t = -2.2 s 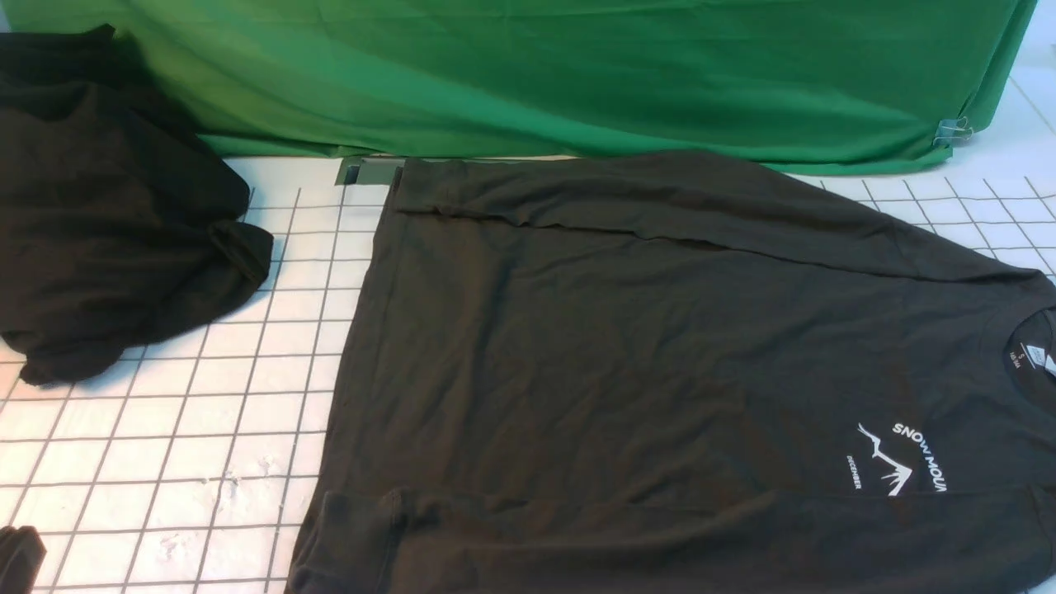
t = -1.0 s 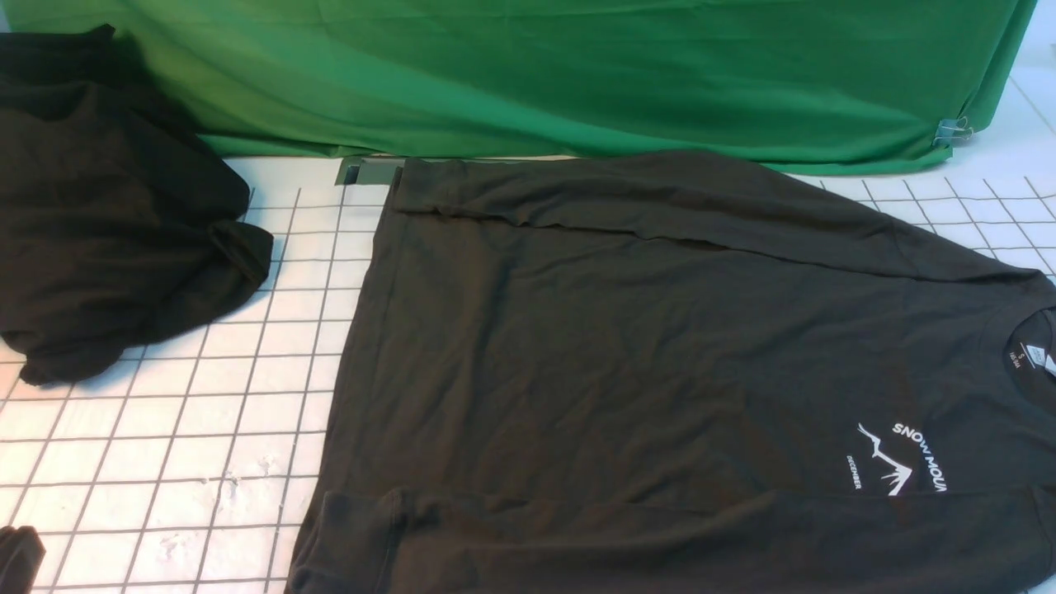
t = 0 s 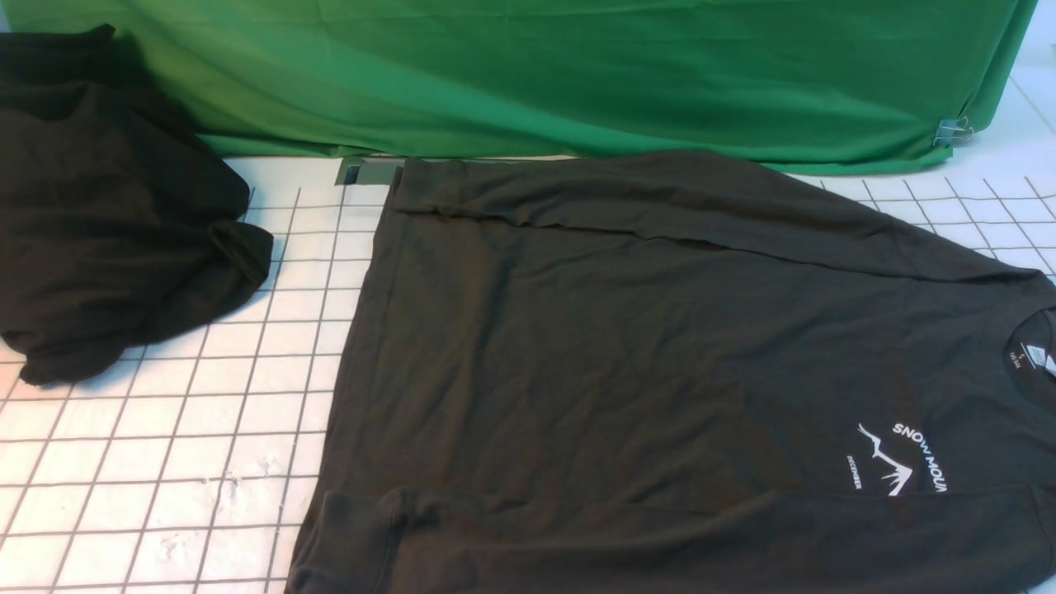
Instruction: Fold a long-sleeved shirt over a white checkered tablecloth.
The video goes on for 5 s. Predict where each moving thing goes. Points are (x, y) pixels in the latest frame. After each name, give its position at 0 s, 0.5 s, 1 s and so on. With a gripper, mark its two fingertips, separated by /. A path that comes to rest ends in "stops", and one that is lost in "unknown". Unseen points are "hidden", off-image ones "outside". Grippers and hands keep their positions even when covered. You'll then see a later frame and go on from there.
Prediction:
robot's left gripper: outside outside outside (291, 498)/(296, 497) (323, 494)/(370, 497) (343, 507)/(366, 510) (372, 427)/(374, 428) (407, 313)/(409, 313) (325, 470)/(327, 470) (336, 492)/(339, 492) (360, 322)/(369, 322)

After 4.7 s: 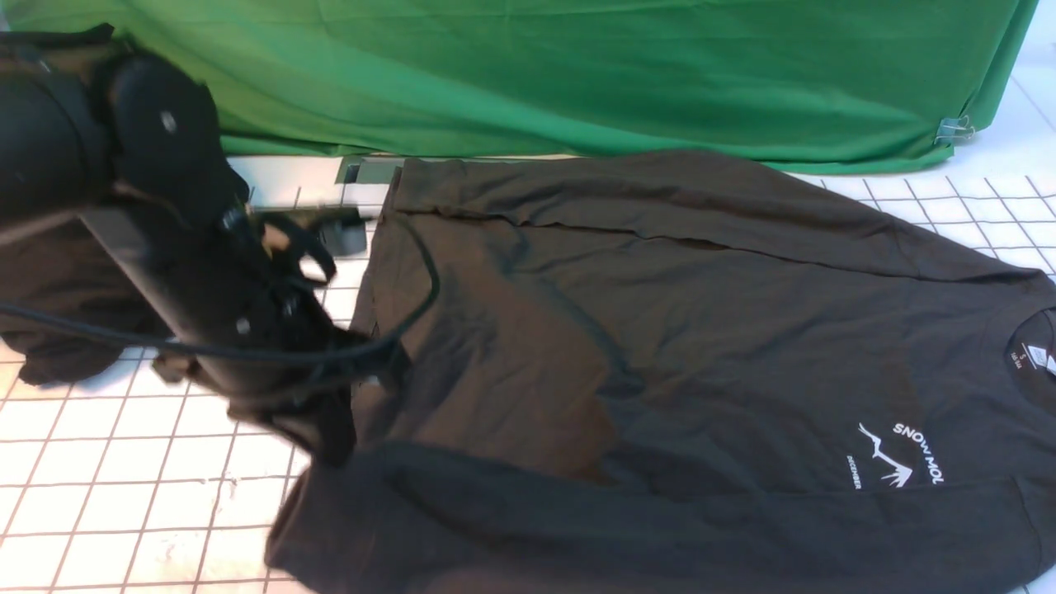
robot's left gripper: (336, 450)/(340, 450) (386, 227)/(394, 226) (411, 195)/(420, 194) (381, 175)/(430, 162) (428, 228)/(454, 206) (426, 209)/(445, 183) (437, 199)/(439, 197) (433, 108)/(435, 107) (405, 373)/(407, 372) (341, 395)/(407, 385) (261, 563)/(342, 554)

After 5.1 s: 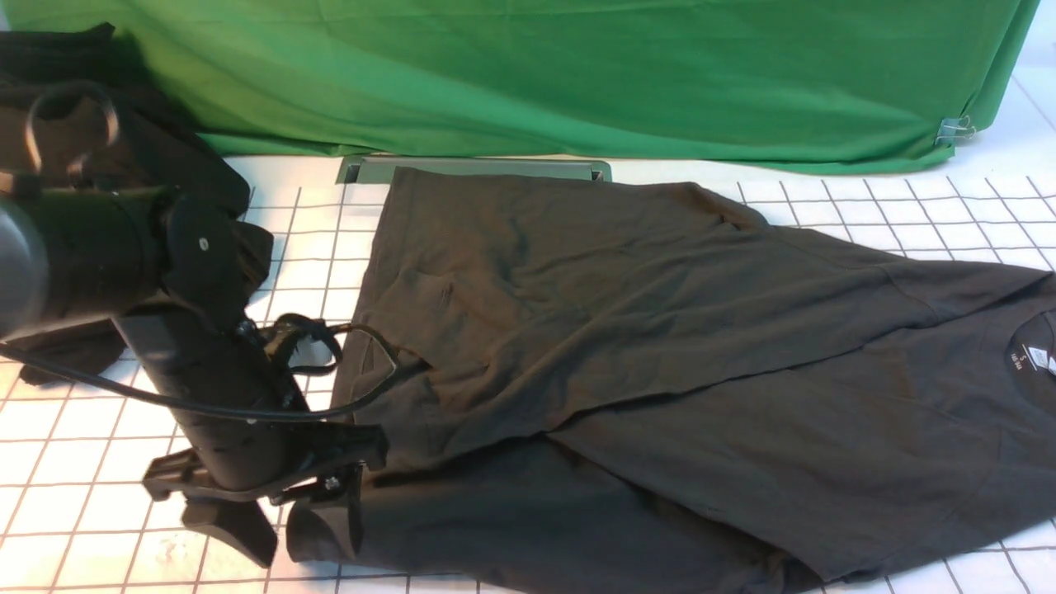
dark long-sleeved shirt: (667, 394) (667, 394) (645, 416) (640, 421) (639, 424) (639, 432) (658, 412) (667, 387) (641, 353) stops
robot's left gripper: (277, 554)/(350, 545) (322, 564)/(328, 564) outside outside outside outside (218, 537)/(222, 537) (294, 266)/(297, 264) (336, 231)/(338, 230) (338, 249)/(347, 244) (285, 112)/(336, 96)
robot's right gripper: outside outside outside outside/(770, 586) outside outside (831, 557)/(834, 552) (792, 352)/(795, 349) (735, 254)/(738, 251) (714, 242)/(738, 218) (821, 160)/(821, 159)

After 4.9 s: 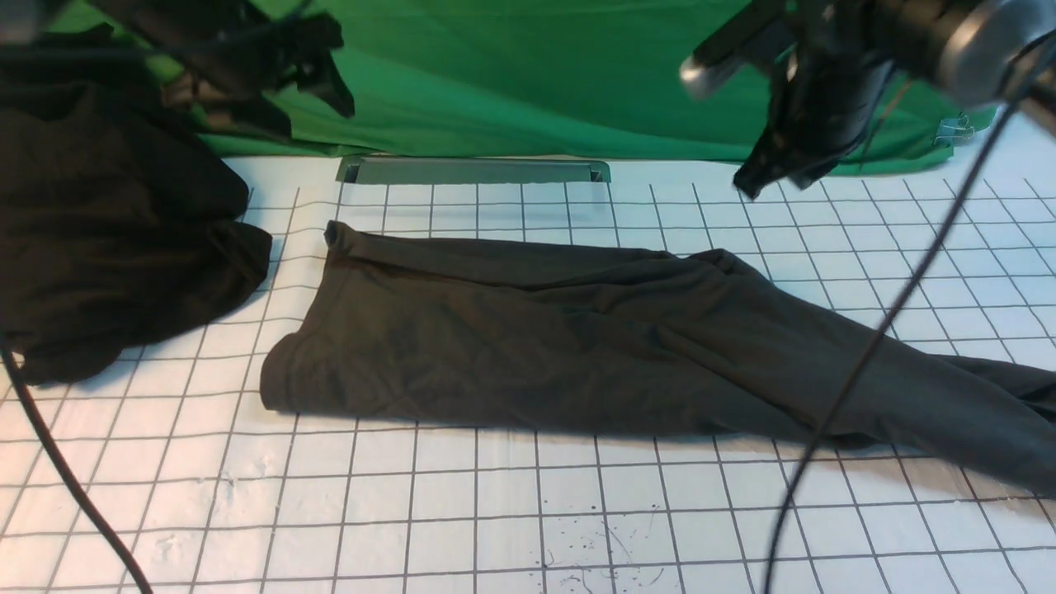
robot's left gripper: (294, 124)/(347, 104) (296, 114)/(297, 114) (305, 114)/(306, 114) (316, 111)/(317, 111) (318, 110)/(318, 110) (318, 110)/(318, 110) (317, 111)/(317, 111) (319, 109)/(319, 108) (359, 278)/(361, 278) (368, 225)/(370, 225) (411, 132)/(413, 131)
robot's right gripper: (800, 175)/(804, 172) (1034, 304)/(1052, 301) (1041, 451)/outside (1050, 482)/outside outside outside outside outside outside outside outside

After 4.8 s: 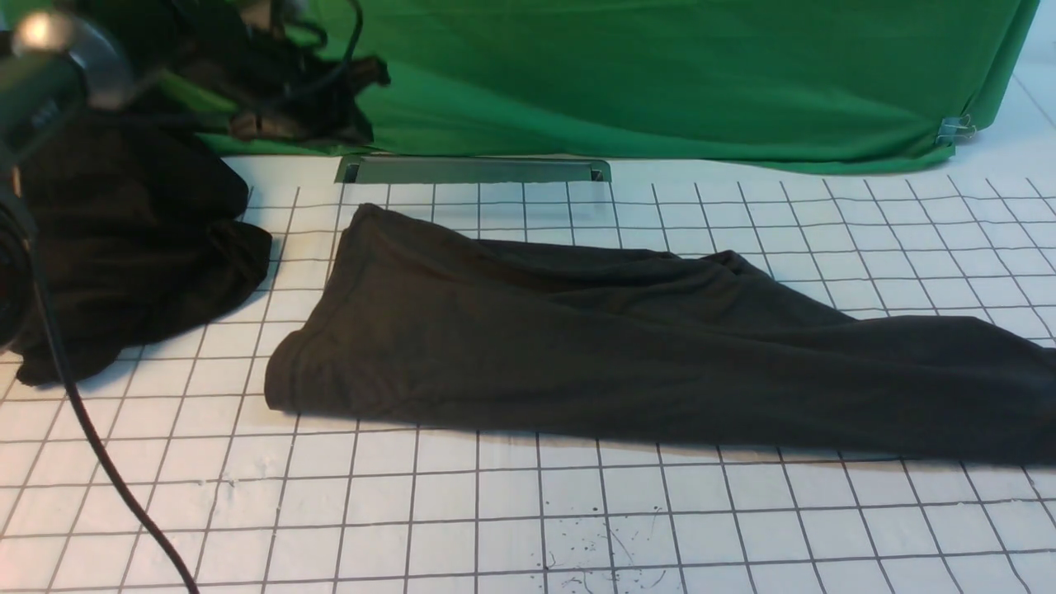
dark long-sleeved shirt: (648, 348) (648, 348) (648, 348) (648, 348) (648, 348) (724, 363) (766, 358) (716, 366) (698, 371) stops
robot's left gripper: (369, 129)/(371, 129) (522, 250)/(524, 250) (535, 215)/(537, 214) (439, 90)/(441, 89) (425, 91)/(427, 90) (370, 22)/(372, 21) (214, 73)/(216, 72) (216, 71)/(218, 70) (224, 68)/(226, 67) (329, 238)/(335, 236) (456, 390)/(509, 394)
robot's right gripper: outside outside outside outside (1044, 440)/outside outside outside (654, 242)/(658, 242) (574, 315)/(643, 303) (833, 229)/(894, 210) (888, 461)/(977, 454)

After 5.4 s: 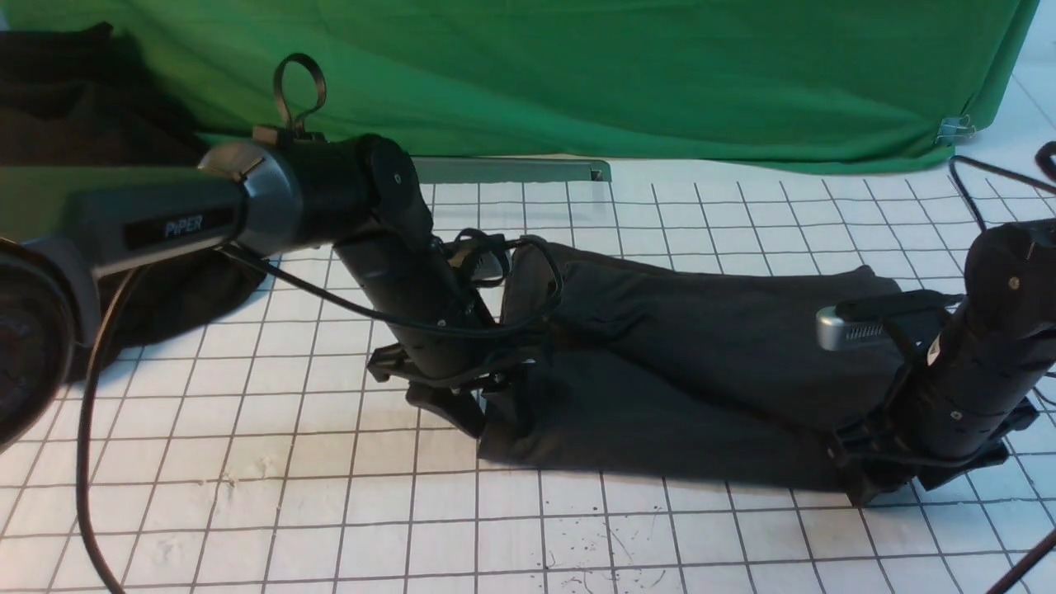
dark long-sleeved shirt: (698, 371) (700, 416) (701, 446) (701, 456) stops
robot's left gripper: (485, 429)/(525, 427) (513, 488)/(516, 488) (514, 544)/(518, 544) (505, 542)/(508, 542) (493, 536)/(496, 536) (482, 529)/(511, 532) (411, 437)/(494, 454) (438, 381)/(453, 384) (450, 375)/(450, 375) (450, 373)/(450, 373) (463, 358)/(464, 358)
robot's right gripper: (853, 489)/(915, 480) (881, 494)/(891, 491) (910, 545)/(921, 543) (903, 562)/(916, 557) (902, 564)/(923, 557) (890, 560)/(971, 534) outside (1037, 465)/(1038, 465) (911, 515)/(912, 515) (1006, 418)/(1007, 417) outside

